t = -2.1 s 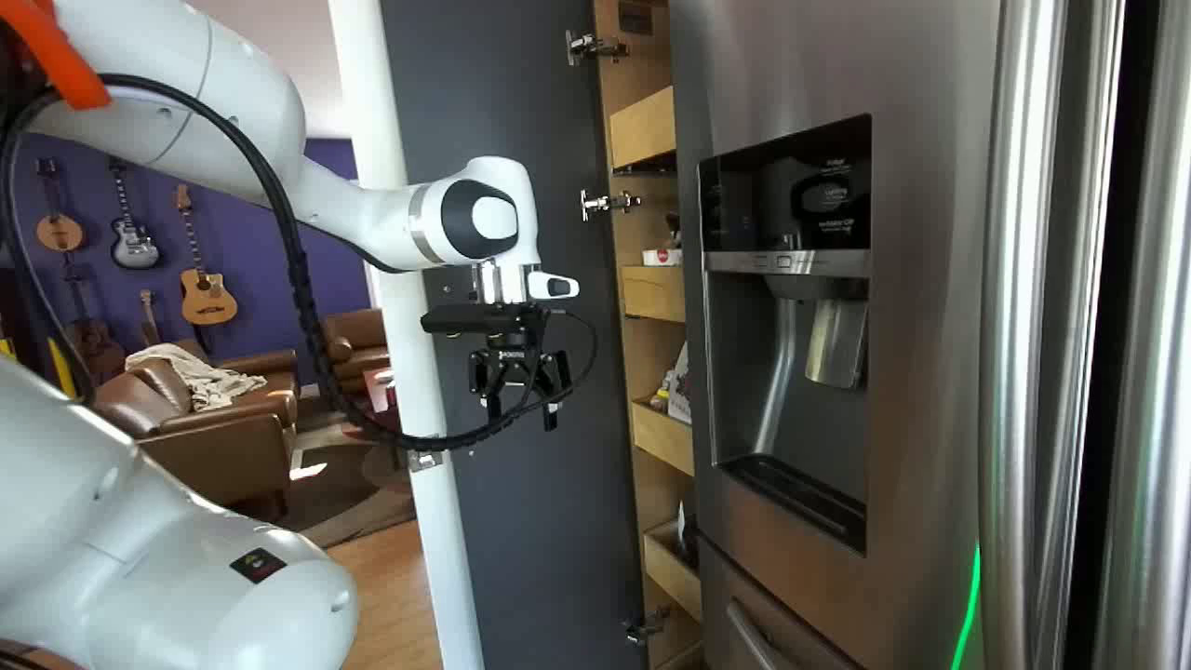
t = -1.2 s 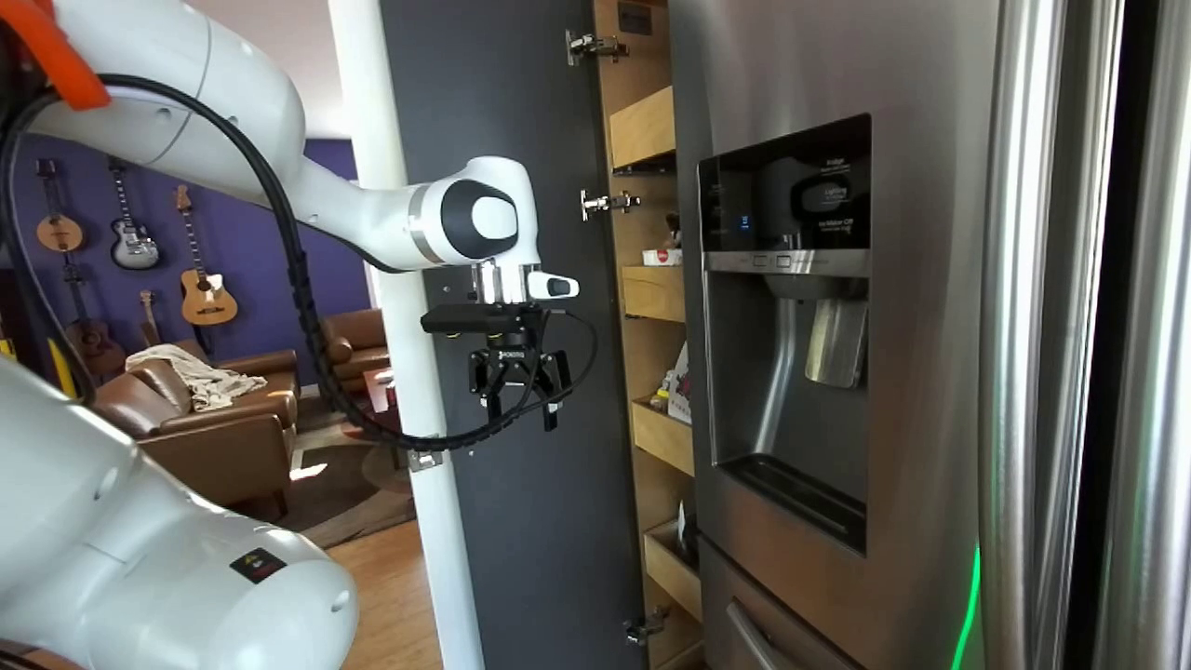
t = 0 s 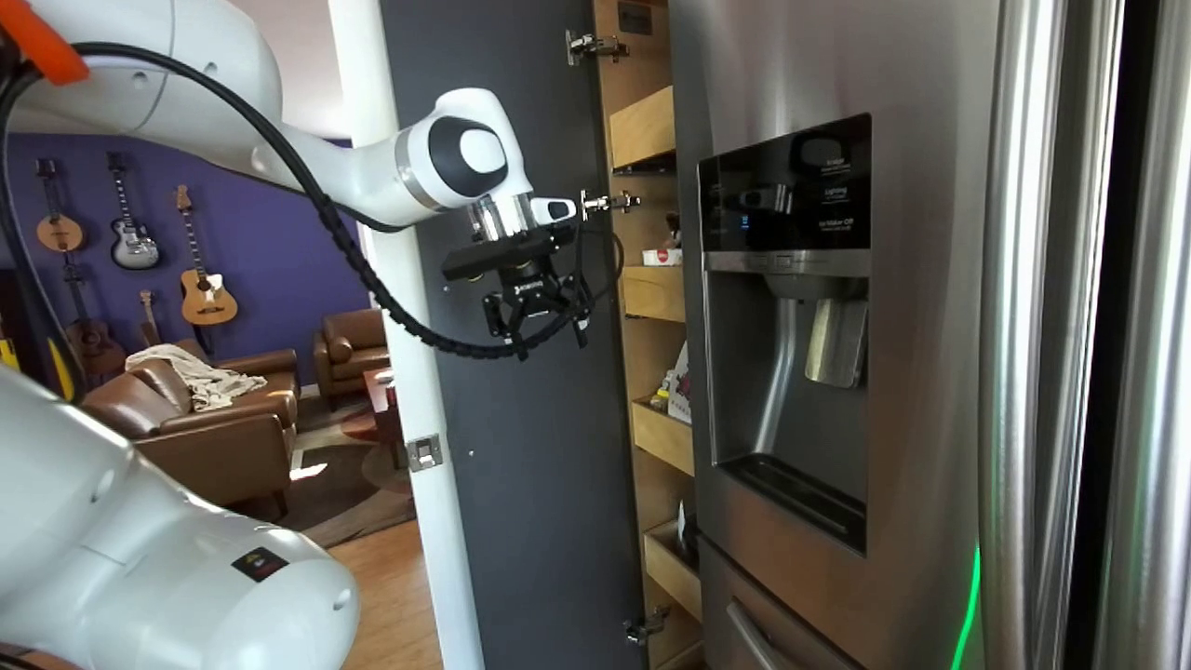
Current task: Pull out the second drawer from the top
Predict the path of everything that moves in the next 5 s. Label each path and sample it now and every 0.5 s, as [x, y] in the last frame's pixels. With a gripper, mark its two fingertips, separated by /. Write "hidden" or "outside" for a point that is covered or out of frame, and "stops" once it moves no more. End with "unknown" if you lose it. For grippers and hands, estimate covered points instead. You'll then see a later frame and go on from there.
gripper: [585, 347]/[530, 360] [587, 290]/[536, 317] [614, 265]/[575, 301] [617, 262]/[578, 297] [644, 248]/[608, 281] [655, 254]/[623, 285] [665, 257]/[636, 289] [675, 263]/[648, 295] [679, 272]/[652, 304] [674, 274]/[647, 302] [649, 278]/[619, 300]

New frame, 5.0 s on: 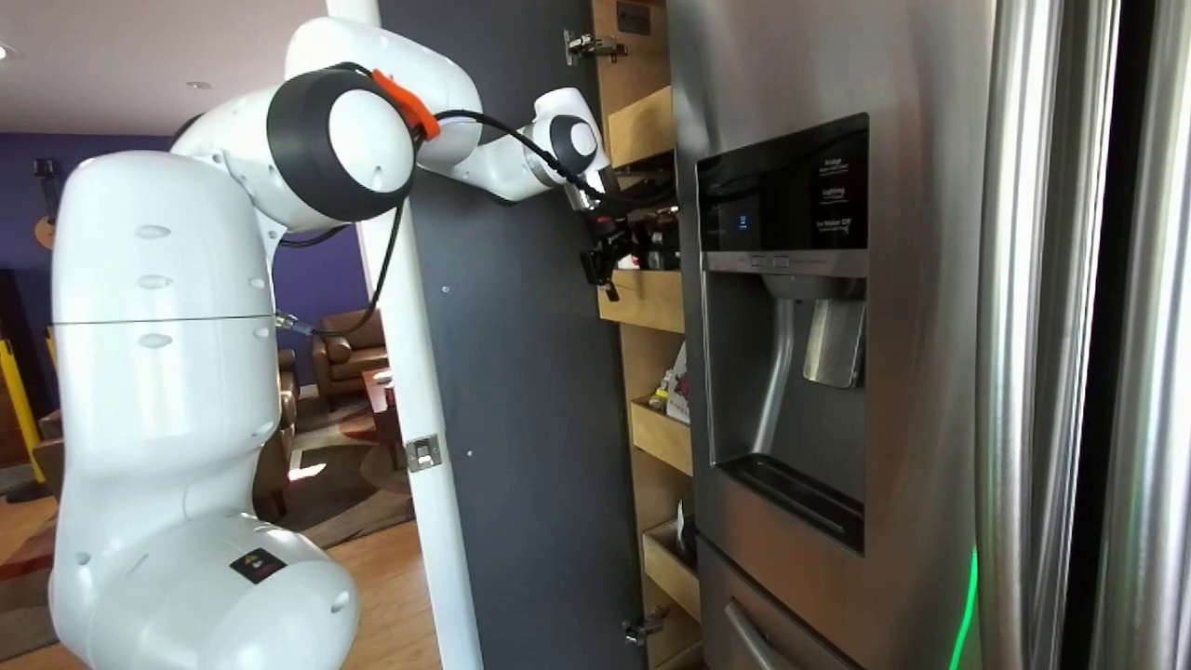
light wooden drawer with groceries: [646, 300] [609, 314] [584, 320] stops
gripper: [649, 278]/[619, 300] [572, 286]/[531, 298] [552, 269]/[505, 282] [542, 248]/[488, 259] [524, 204]/[469, 217] [523, 169]/[475, 185] [522, 150]/[480, 166] [519, 139]/[478, 159] [530, 126]/[491, 146] [546, 137]/[510, 153] [583, 172]/[554, 183]

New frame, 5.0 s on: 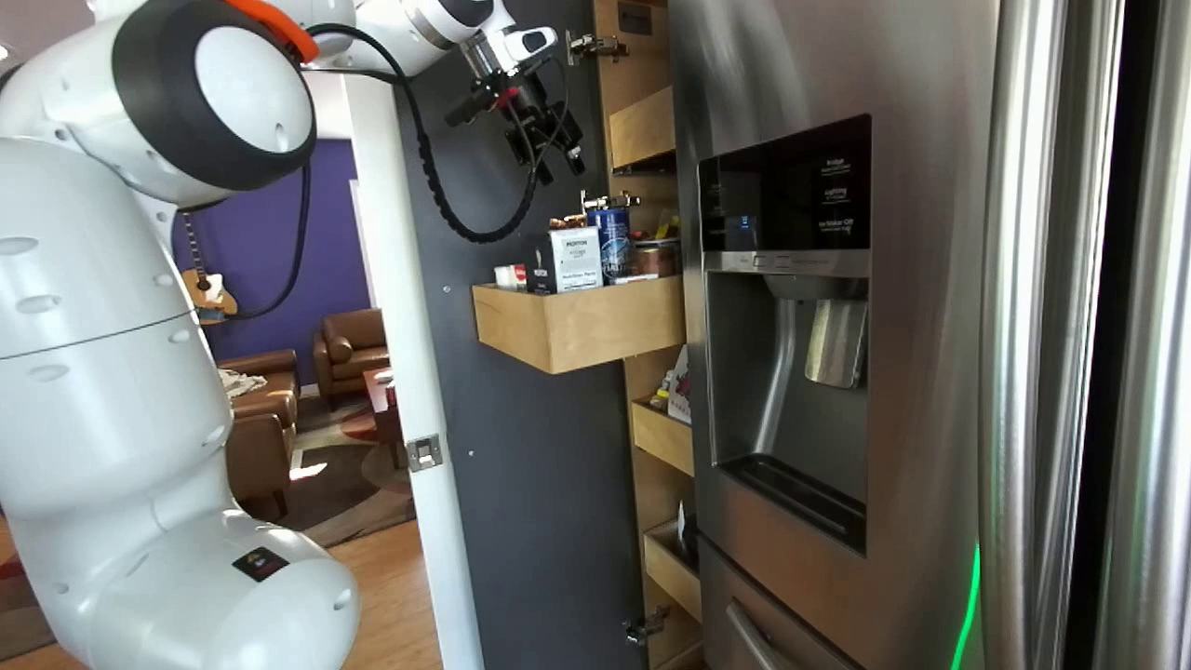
gripper: [583, 172]/[554, 183] [596, 189]/[569, 199] [608, 202]/[582, 210] [611, 214]/[586, 220] [617, 220]/[593, 226] [622, 221]/[598, 226] [623, 224]/[604, 228] [624, 224]/[604, 227] [624, 224]/[604, 227] [622, 218]/[599, 222] [562, 206]/[539, 213]

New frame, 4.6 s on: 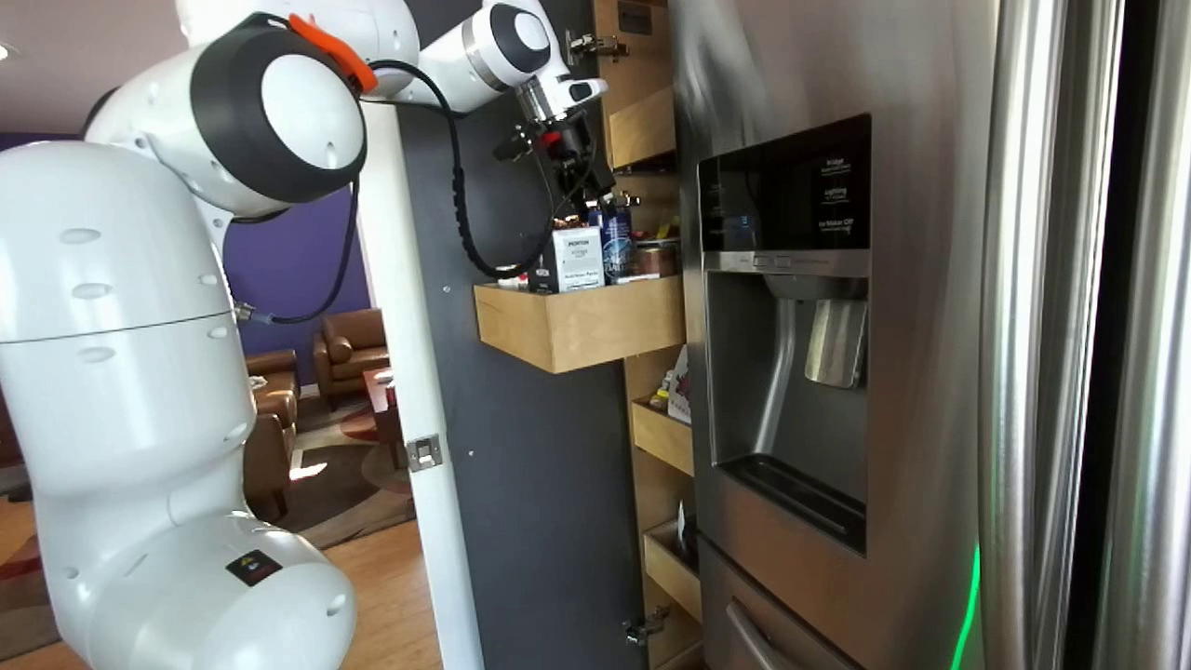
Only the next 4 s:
gripper: [615, 218]/[592, 222] [550, 203]/[527, 210] [515, 197]/[491, 206] [501, 206]/[476, 214] [497, 212]/[472, 221] [452, 252]/[424, 260] [426, 299]/[396, 302] [457, 374]/[426, 368] [470, 391]/[434, 383]

